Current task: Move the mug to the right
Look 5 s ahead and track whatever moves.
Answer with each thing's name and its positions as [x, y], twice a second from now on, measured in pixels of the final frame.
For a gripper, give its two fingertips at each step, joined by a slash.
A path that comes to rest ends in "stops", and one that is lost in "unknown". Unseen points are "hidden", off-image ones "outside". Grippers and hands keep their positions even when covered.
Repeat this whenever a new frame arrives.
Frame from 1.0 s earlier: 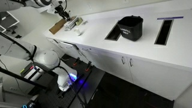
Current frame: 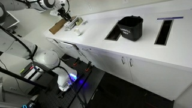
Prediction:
white paper cup: [77, 32] [77, 32] [77, 32] [77, 32] [77, 32] [77, 32] [78, 31] [80, 28] [82, 26] [87, 27] [92, 28]
gripper: [71, 22]/[67, 21] [76, 26]/[72, 26] [78, 29]/[74, 28] [79, 29]/[75, 29] [81, 30]/[77, 30] [80, 31]/[78, 31] [79, 31]/[78, 31] [79, 27]/[79, 27] [83, 23]/[83, 23] [89, 24]/[89, 24] [94, 26]/[94, 26]

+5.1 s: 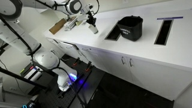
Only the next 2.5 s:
white paper cup: [94, 29] [96, 31] [96, 33] stops
gripper: [95, 26]/[95, 26] [98, 29]/[97, 29] [98, 31]/[98, 31] [99, 31]/[97, 31] [96, 25]/[89, 25] [90, 21]/[83, 22]

